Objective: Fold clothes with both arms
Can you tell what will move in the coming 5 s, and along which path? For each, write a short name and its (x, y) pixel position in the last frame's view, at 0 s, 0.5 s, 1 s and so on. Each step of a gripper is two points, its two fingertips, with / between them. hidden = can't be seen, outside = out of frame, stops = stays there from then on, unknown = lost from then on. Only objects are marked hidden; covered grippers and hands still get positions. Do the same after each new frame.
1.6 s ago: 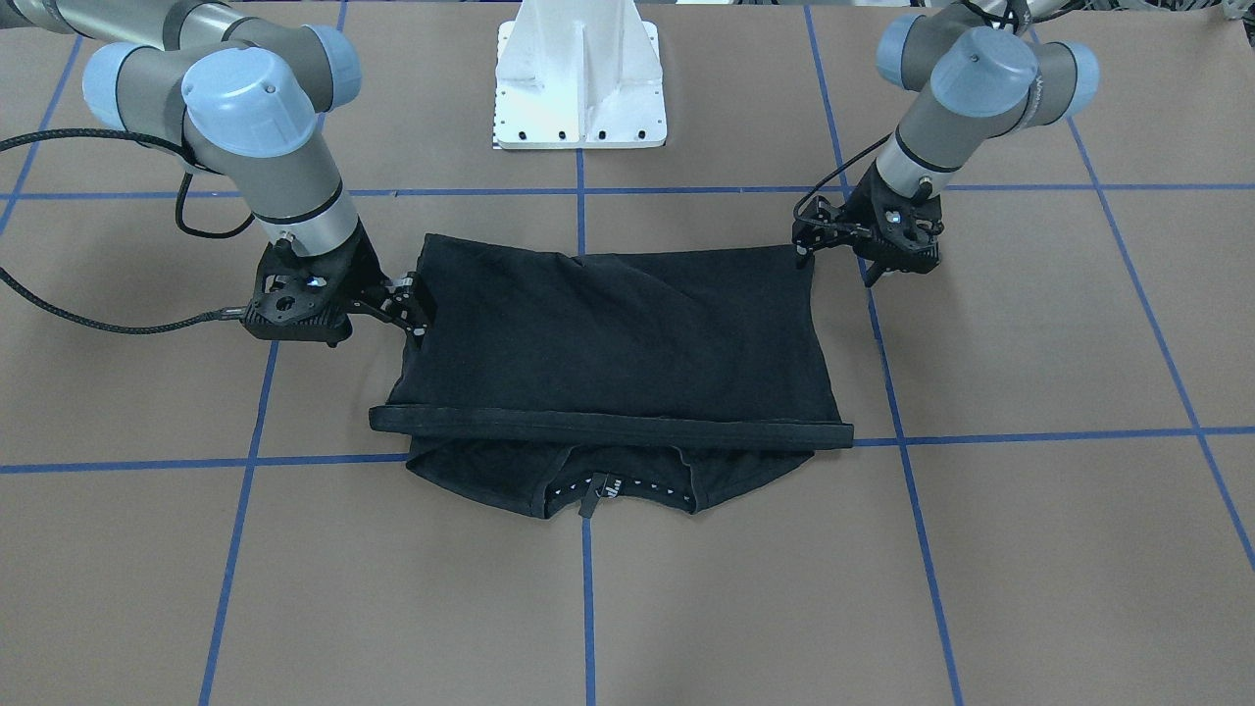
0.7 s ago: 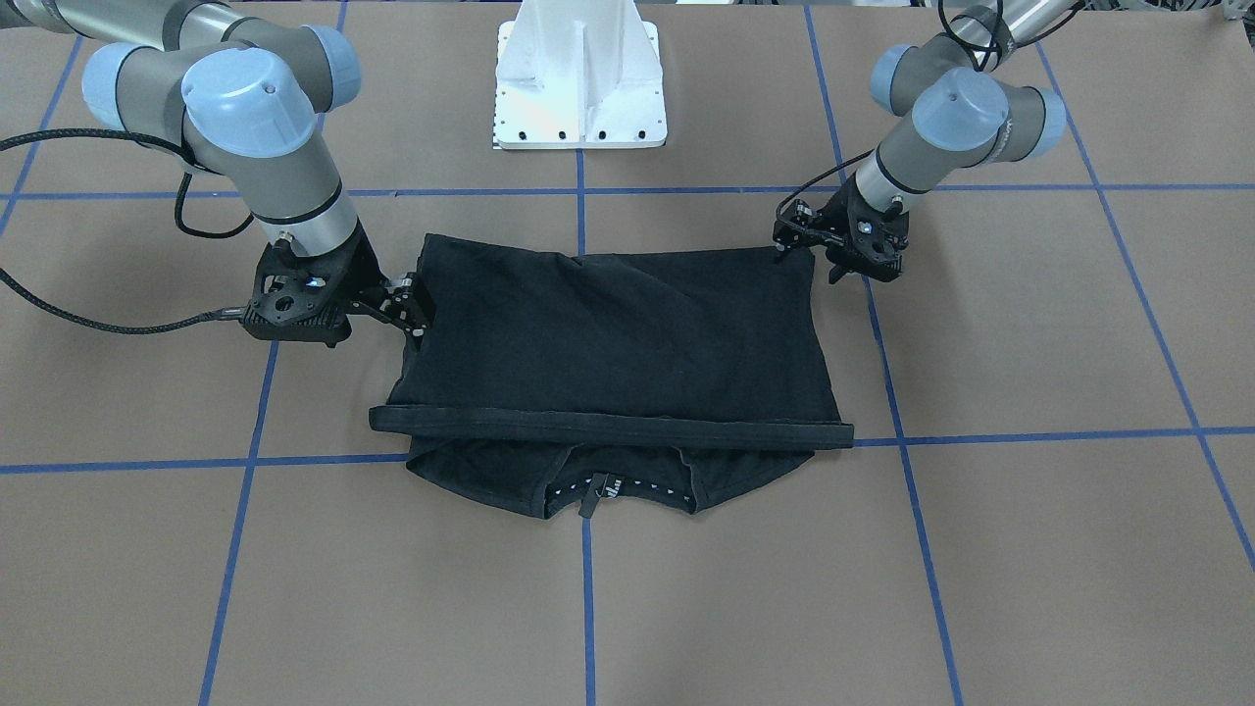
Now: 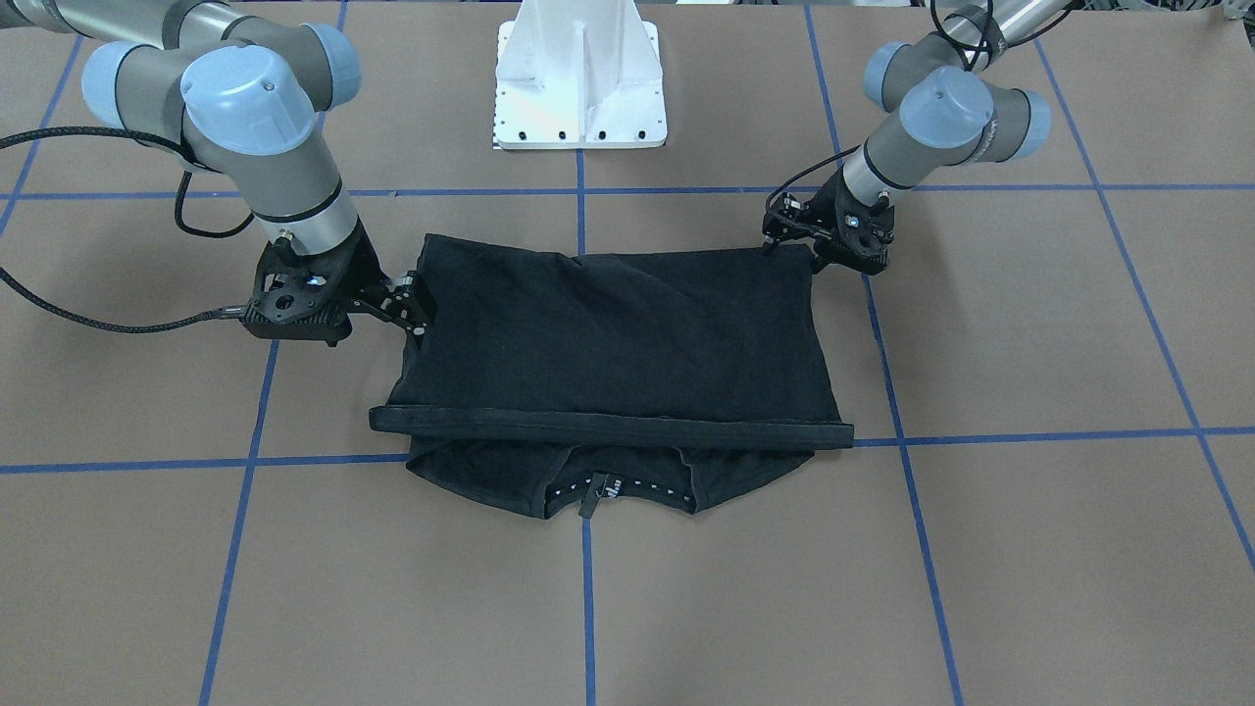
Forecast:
black T-shirt: (614, 369) (624, 370) (634, 372) (660, 393) (701, 434) (757, 484) stops
robot's left gripper: (811, 270)/(766, 252) (805, 270)/(775, 259) (809, 267)/(807, 267) (882, 329)/(880, 328) (928, 479)/(927, 478) (998, 582)/(990, 580) (1101, 601)/(1027, 580) (1130, 557)/(1039, 528) (1125, 545)/(1036, 518) stops
robot's right gripper: (416, 344)/(339, 342) (417, 343)/(340, 341) (418, 341)/(342, 340) (419, 340)/(342, 339) (419, 339)/(342, 338) (418, 338)/(341, 337) (437, 335)/(361, 334) (532, 370)/(460, 361) (589, 405)/(526, 395) (592, 398)/(537, 389) (588, 390)/(537, 382)

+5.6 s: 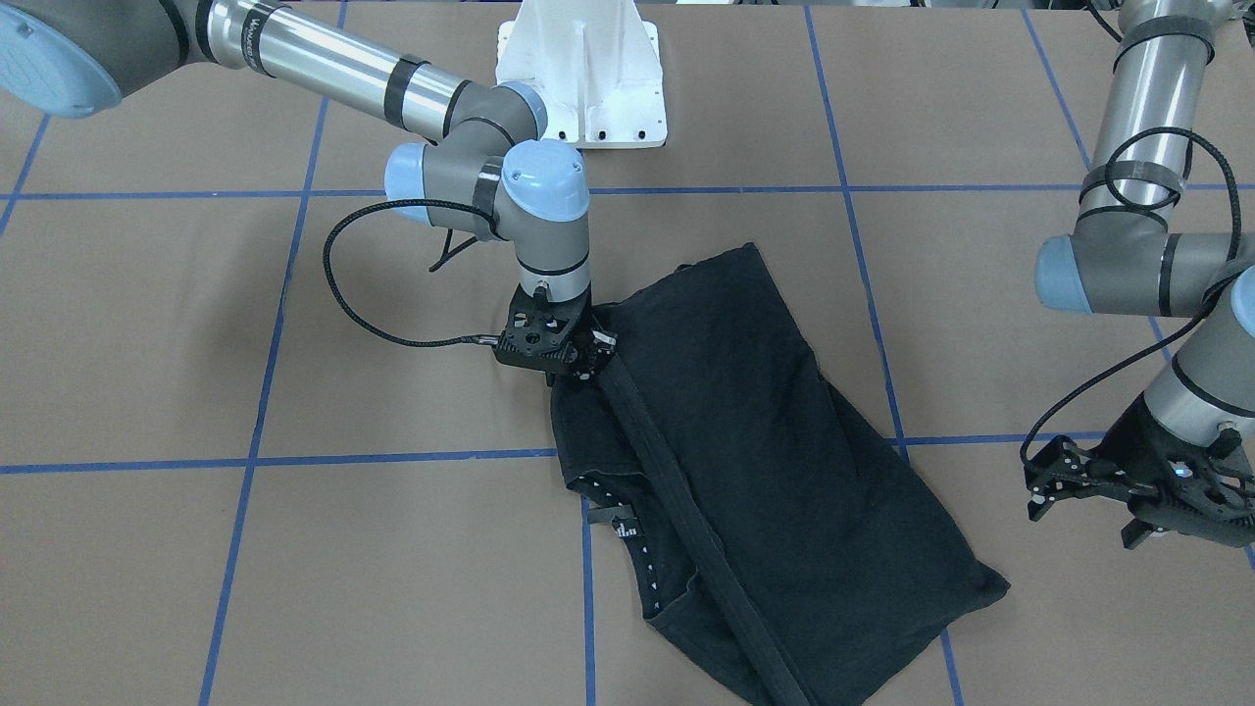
black T-shirt: (757, 484) (728, 474) (701, 457) (676, 431) (651, 405) (641, 394) stops
robot's right gripper: (579, 387)/(549, 382) (564, 380)/(562, 380) (488, 353)/(485, 352) (500, 294)/(497, 294) (520, 234)/(518, 234) (516, 233)/(505, 231) (547, 286)/(487, 280) (587, 344)/(520, 336) (561, 345)/(496, 339) stops

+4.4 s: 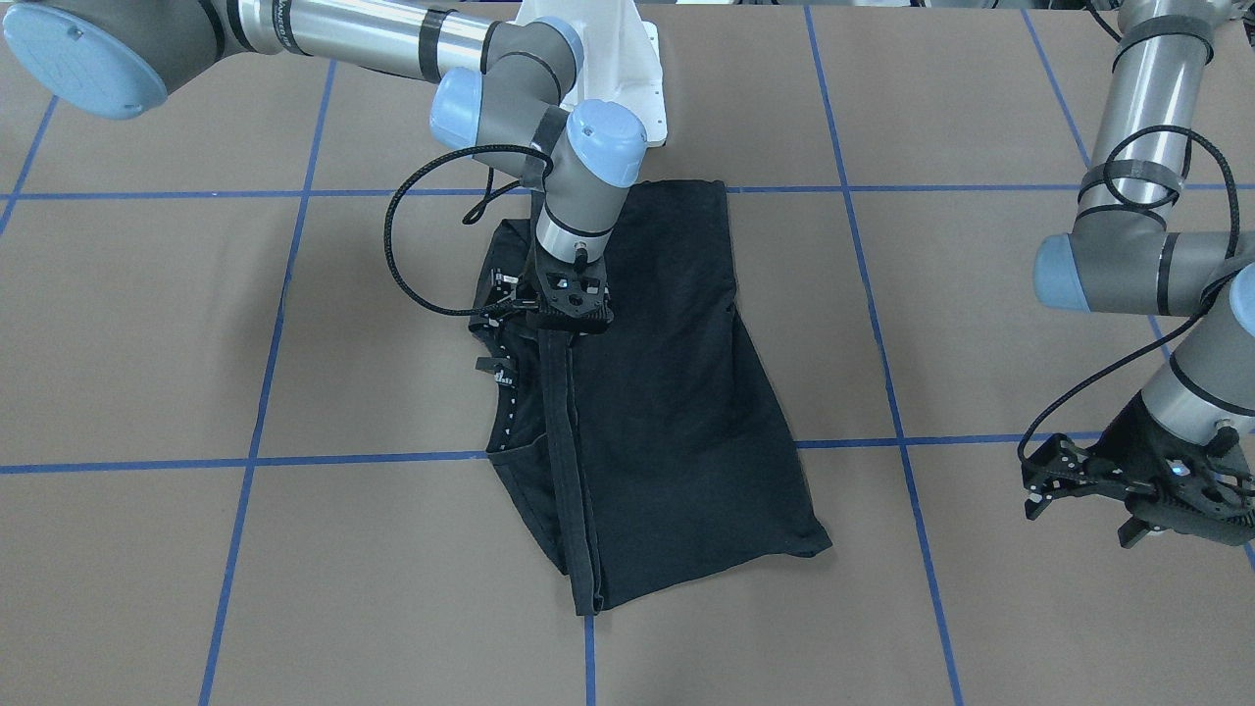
robot's right gripper: (564, 344)/(498, 338) (567, 346)/(501, 340) (566, 349)/(500, 343) (548, 352)/(483, 346) (498, 343)/(432, 338) (491, 332)/(423, 328) (551, 281)/(485, 283) (562, 219)/(507, 224) (547, 210)/(522, 215) (544, 211)/(523, 215) (535, 214)/(534, 215)

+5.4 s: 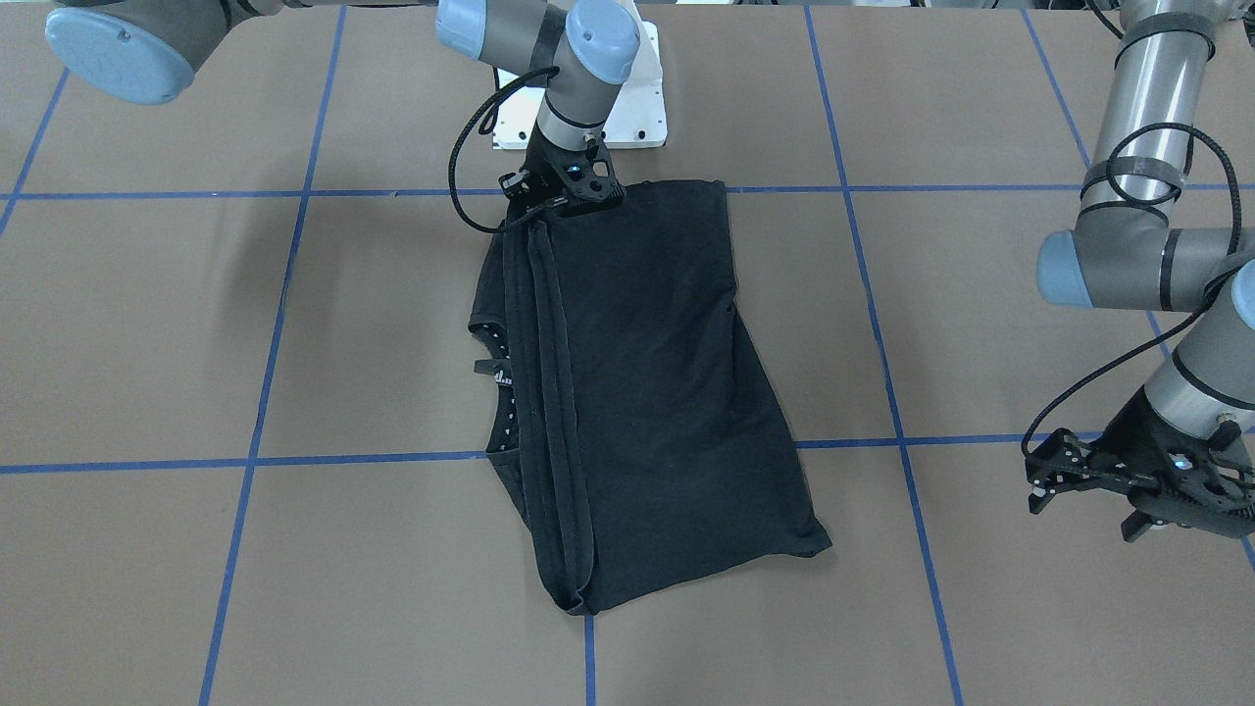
black T-shirt: (641, 394) (634, 389) (625, 379) (616, 369) stops
robot's right gripper: (531, 220)/(531, 220) (498, 210)/(498, 210) (489, 189)/(485, 189) (510, 215)/(467, 220) (561, 263)/(497, 269) (538, 266)/(475, 269) (529, 258)/(468, 261) (523, 257)/(462, 259) (502, 265)/(441, 269) (448, 277)/(385, 282) (495, 288)/(429, 295)

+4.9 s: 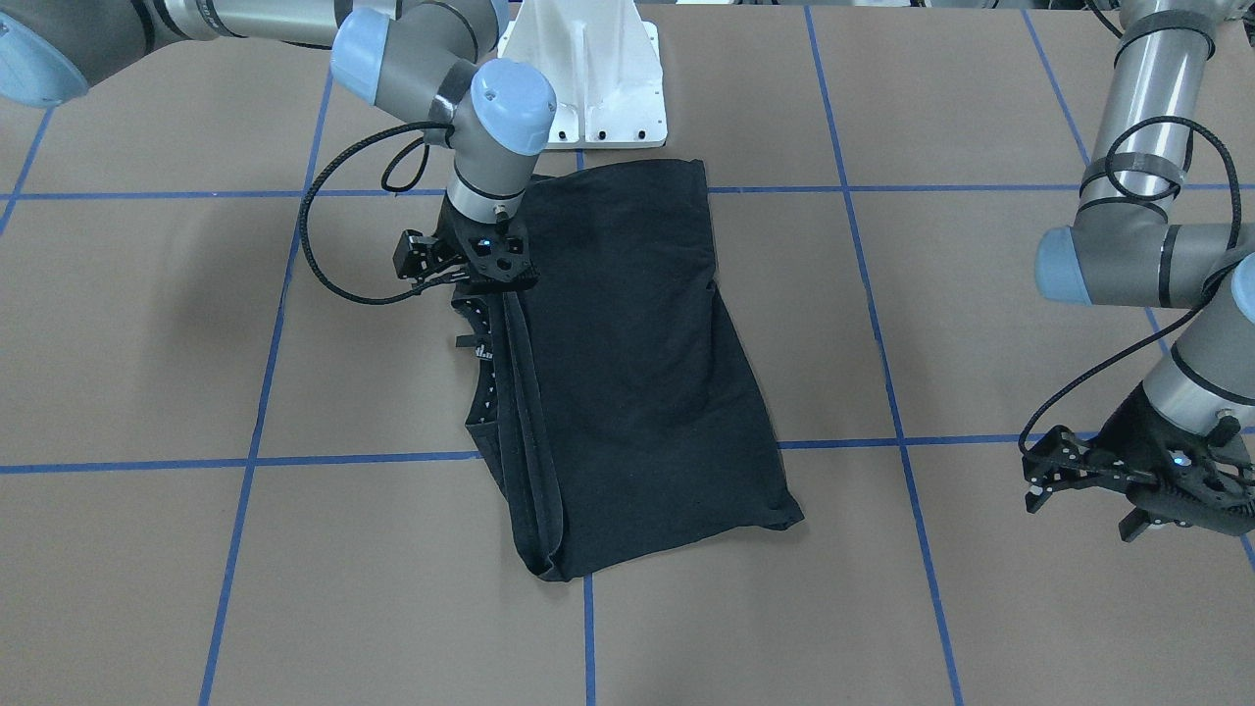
robot's left gripper: (1119, 534)/(1032, 506) (1119, 532)/(1031, 505) (1119, 531)/(1031, 503) (1118, 531)/(1031, 503) (1118, 531)/(1031, 503) (1118, 531)/(1030, 503) (1097, 476)/(1014, 456) (938, 320)/(875, 306) (794, 214)/(741, 206) (739, 177)/(694, 177) (727, 187)/(688, 190)
robot's right gripper: (486, 285)/(420, 291) (536, 324)/(472, 332) (528, 325)/(466, 331) (517, 328)/(454, 334) (466, 348)/(400, 356) (444, 355)/(374, 365) (459, 332)/(385, 339) (468, 264)/(394, 268) (472, 243)/(401, 248) stops

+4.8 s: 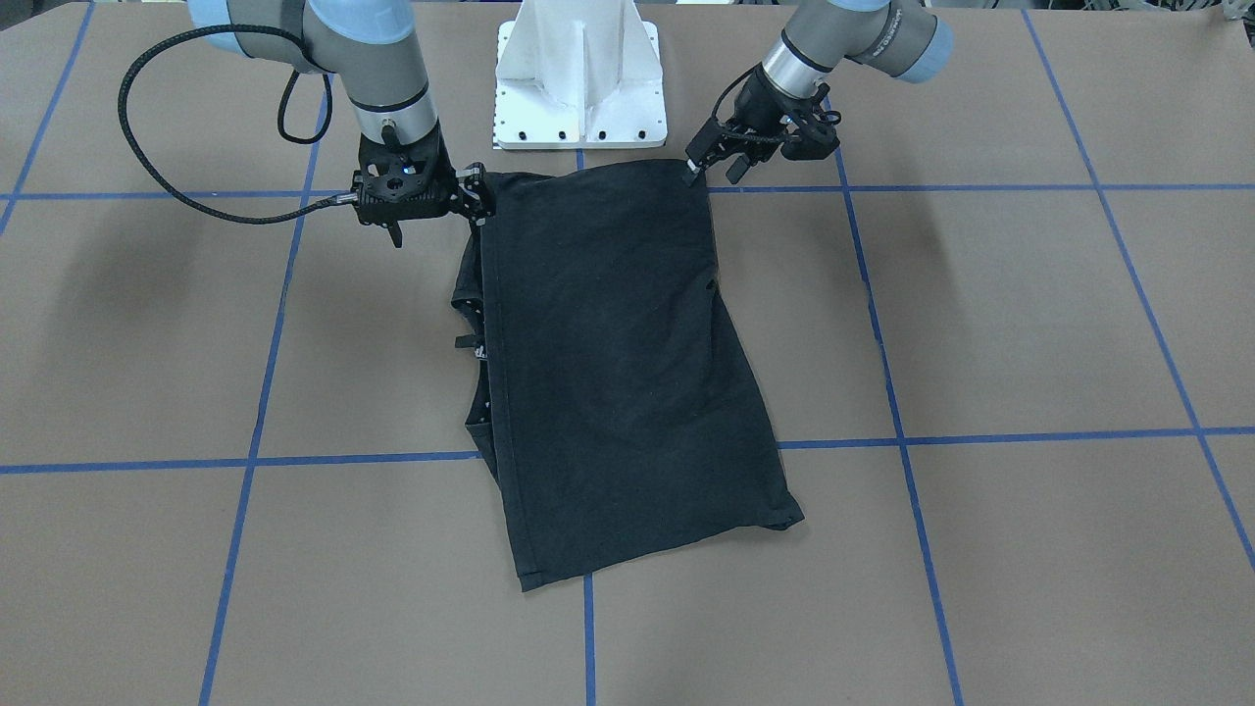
robot's left gripper: (728, 182)/(687, 184) (720, 185)/(685, 189) (707, 181)/(678, 184) (695, 177)/(676, 179) stops
robot's right gripper: (473, 239)/(403, 244) (475, 238)/(405, 243) (475, 237)/(405, 243) (475, 237)/(404, 243) (475, 237)/(404, 243) (489, 228)/(421, 230) (513, 225)/(453, 225) (509, 237)/(454, 236) (504, 240)/(459, 239) stops

